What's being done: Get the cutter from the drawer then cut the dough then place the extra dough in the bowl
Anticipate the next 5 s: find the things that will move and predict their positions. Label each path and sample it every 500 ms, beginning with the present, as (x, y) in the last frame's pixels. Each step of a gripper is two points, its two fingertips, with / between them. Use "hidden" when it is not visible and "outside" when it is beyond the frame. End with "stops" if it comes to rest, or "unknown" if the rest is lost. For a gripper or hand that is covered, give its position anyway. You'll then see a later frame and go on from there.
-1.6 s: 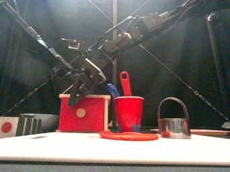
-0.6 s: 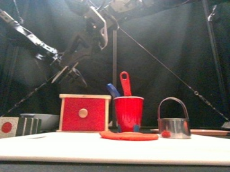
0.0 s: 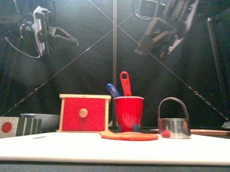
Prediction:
round metal cutter with handle: (174, 121) (174, 121) (174, 121) (174, 121) (174, 121) (174, 121) (172, 119) (160, 109) (142, 97) (120, 104) (112, 105)
robot's left gripper: (75, 43)/(75, 41) (73, 42)/(73, 38) (78, 49)/(77, 45) (78, 52)/(78, 48) (79, 53)/(78, 50) (79, 55)/(79, 52) (79, 56)/(79, 52) (79, 56)/(78, 53) (78, 57)/(77, 54) (76, 60)/(76, 57) (75, 61)/(75, 58)
robot's right gripper: (139, 43)/(138, 48) (196, 49)/(183, 74) (192, 75)/(181, 91) (188, 92)/(178, 103) (188, 97)/(179, 107) (186, 101)/(178, 110) (184, 102)/(178, 108) (165, 84)/(159, 91) (144, 75)/(140, 82) (122, 80)/(119, 85) (116, 82)/(114, 87)

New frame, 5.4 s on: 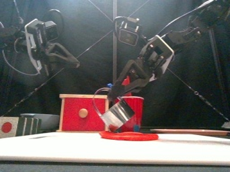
round metal cutter with handle: (114, 110) (118, 112) (122, 113) (124, 115) (126, 116) stops
robot's left gripper: (74, 62)/(74, 59) (74, 62)/(74, 59) (73, 63)/(73, 60) (73, 64)/(72, 61) (70, 64)/(69, 60) (86, 78)/(77, 58) (97, 88)/(95, 78) (96, 94)/(99, 87) (101, 96)/(105, 89) (104, 97)/(109, 92) (105, 98)/(110, 92)
robot's right gripper: (115, 85)/(114, 91) (116, 85)/(114, 91) (116, 82)/(114, 92) (121, 86)/(119, 96) (135, 72)/(131, 83) (156, 73)/(148, 84) (154, 79)/(147, 91) (150, 86)/(144, 96) (148, 90)/(142, 100) (147, 90)/(141, 99) (145, 92)/(140, 100)

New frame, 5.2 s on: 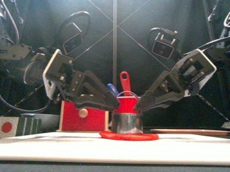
robot's left gripper: (105, 98)/(110, 93) (105, 99)/(109, 94) (106, 101)/(109, 97) (106, 103)/(109, 101) (105, 108)/(108, 105) (104, 112)/(107, 110) (104, 115)/(107, 113) (104, 116)/(107, 115) (103, 118)/(106, 117) stops
robot's right gripper: (145, 93)/(140, 101) (144, 94)/(140, 101) (144, 99)/(140, 104) (144, 101)/(141, 106) (144, 104)/(141, 108) (145, 106)/(142, 111) (146, 108)/(143, 112) (145, 109)/(142, 113) stops

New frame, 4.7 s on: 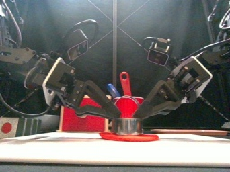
robot's left gripper: (103, 120)/(106, 119) (104, 119)/(107, 119) (105, 117)/(108, 115) (106, 115)/(109, 114) (107, 114)/(110, 112) (108, 108)/(111, 106) (109, 100)/(112, 96) (105, 94)/(106, 89) (103, 91)/(104, 85) (101, 95)/(101, 90) (101, 95)/(101, 90)
robot's right gripper: (145, 111)/(142, 115) (144, 110)/(142, 115) (144, 109)/(141, 113) (144, 108)/(141, 113) (144, 108)/(141, 113) (144, 108)/(141, 112) (144, 108)/(141, 112) (144, 107)/(141, 112) (144, 106)/(140, 110) (145, 105)/(139, 112) (145, 102)/(138, 110)

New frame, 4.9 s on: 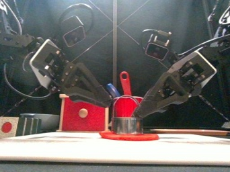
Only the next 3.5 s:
robot's left gripper: (101, 95)/(101, 90) (101, 97)/(101, 92) (100, 105)/(100, 101) (101, 110)/(102, 108) (102, 116)/(102, 115) (102, 116)/(103, 115) (101, 118)/(102, 118) (100, 120)/(101, 120)
robot's right gripper: (145, 103)/(138, 110) (142, 101)/(136, 108) (139, 96)/(133, 104) (138, 96)/(132, 103) (135, 96)/(130, 102) (134, 96)/(130, 102) (134, 97)/(131, 102) (134, 100)/(131, 103)

